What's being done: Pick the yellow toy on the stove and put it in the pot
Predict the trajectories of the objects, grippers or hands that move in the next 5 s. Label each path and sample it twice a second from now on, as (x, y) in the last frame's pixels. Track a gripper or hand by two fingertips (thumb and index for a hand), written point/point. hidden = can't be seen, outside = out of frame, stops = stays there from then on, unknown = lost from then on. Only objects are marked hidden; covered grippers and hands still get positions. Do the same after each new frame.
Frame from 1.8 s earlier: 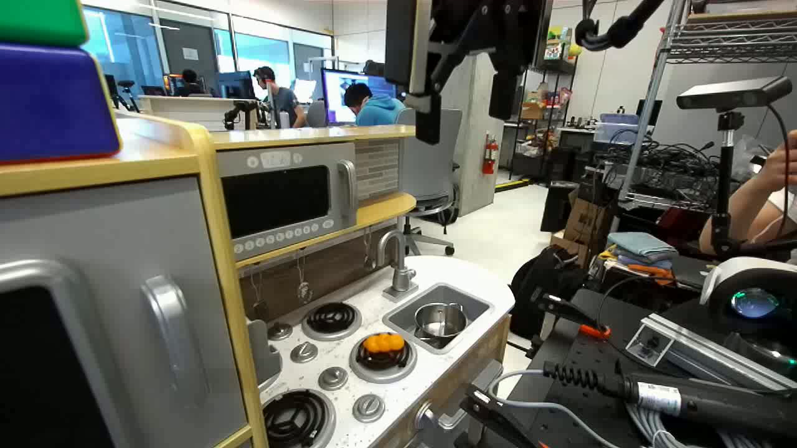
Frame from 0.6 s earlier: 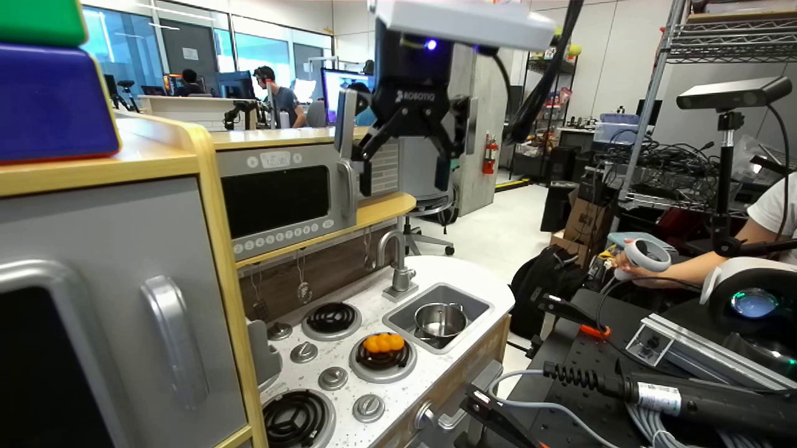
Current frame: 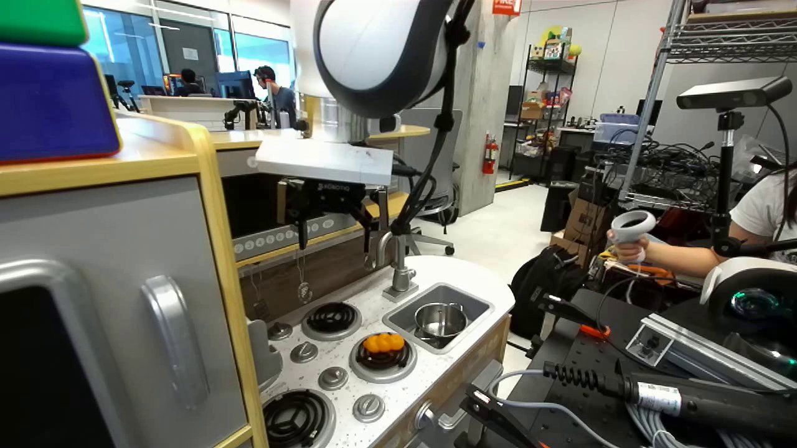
human hand: (624, 228)/(608, 235) (635, 210)/(624, 215) (635, 221)/(619, 231) (659, 218)/(644, 224) (649, 220)/(631, 228) (639, 215)/(621, 222) (636, 243)/(620, 250) (642, 264)/(626, 272) (674, 240)/(658, 243) (710, 235)/(694, 236) (721, 244)/(705, 248)
gripper: (365, 248)/(308, 244) (366, 245)/(307, 250) (412, 239)/(364, 258) (410, 225)/(369, 246) (402, 226)/(378, 248) (397, 236)/(386, 259) (385, 233)/(374, 256) (369, 257)/(358, 283) (376, 283)/(370, 312) (376, 288)/(370, 317) (389, 305)/(379, 336)

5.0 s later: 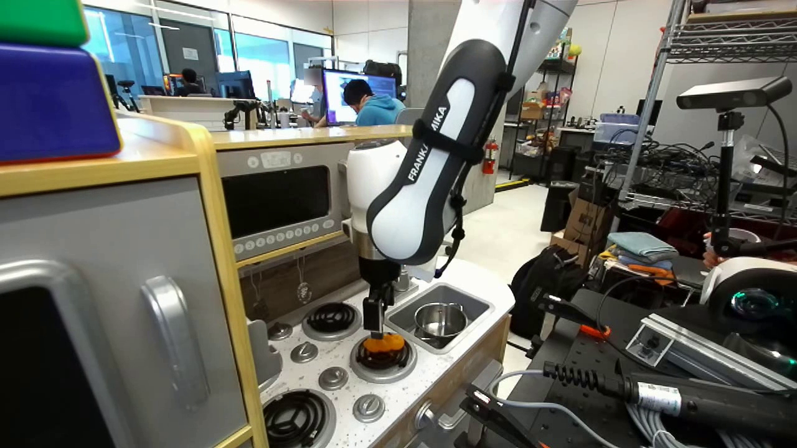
yellow-orange toy food: (384, 342) (384, 342) (384, 347) (385, 352) (387, 346) (403, 300) (424, 299) (437, 311) (441, 315) (435, 320) (429, 325)
human hand: (721, 244)/(705, 248) (705, 250)/(687, 249) (709, 241)/(691, 242) (715, 231)/(697, 235) (728, 217)/(710, 223) (731, 226)/(714, 234) (719, 250)/(703, 259) outside outside outside outside
gripper: (389, 305)/(379, 336) (404, 315)/(394, 346) (388, 324)/(379, 357) (381, 339)/(374, 369) (379, 350)/(374, 365) (397, 285)/(388, 294) (427, 296)/(417, 305) (435, 306)/(424, 315) (446, 313)/(434, 321) (437, 311)/(415, 326) (458, 295)/(440, 319)

